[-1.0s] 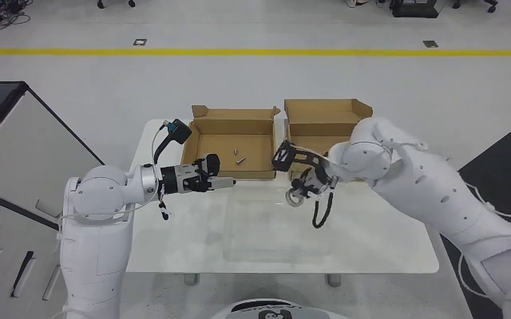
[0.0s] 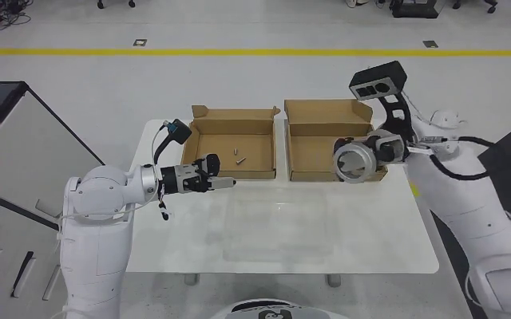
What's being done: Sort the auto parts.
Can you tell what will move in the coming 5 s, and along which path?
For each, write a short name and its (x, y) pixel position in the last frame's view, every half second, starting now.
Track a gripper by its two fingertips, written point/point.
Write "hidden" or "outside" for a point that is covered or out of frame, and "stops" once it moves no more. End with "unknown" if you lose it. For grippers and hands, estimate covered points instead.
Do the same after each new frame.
white metal ring: (354, 163) (389, 158) (383, 141) (385, 109) (409, 94) (379, 105) (416, 92) (404, 98) (394, 102) (390, 101) (371, 98)
right gripper: (338, 165)/(357, 167) (359, 158)/(387, 161) (351, 141)/(380, 142) (349, 111)/(380, 111) (370, 100)/(403, 100) (346, 108)/(376, 109) (377, 98)/(410, 98) (367, 104)/(399, 103) (359, 108)/(390, 107) (359, 107)/(386, 105) (361, 106)/(373, 99)

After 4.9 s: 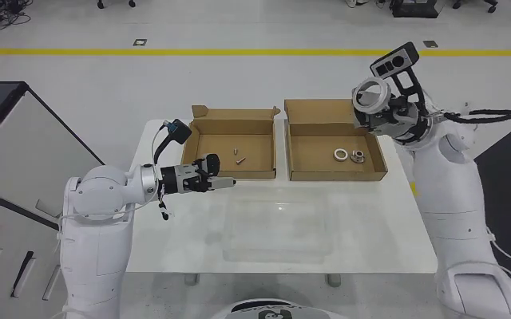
white metal ring: (371, 96) (372, 107) (350, 123) (326, 140) (313, 150) (310, 156) stops
right gripper: (358, 104)/(372, 98) (372, 114)/(375, 101) (350, 129)/(353, 118) (325, 143)/(330, 136) (312, 152)/(317, 147) (308, 158)/(314, 152) (308, 153)/(313, 147) (309, 143)/(317, 139) (312, 128)/(330, 128) (350, 128)/(354, 136) (374, 131)/(367, 144)

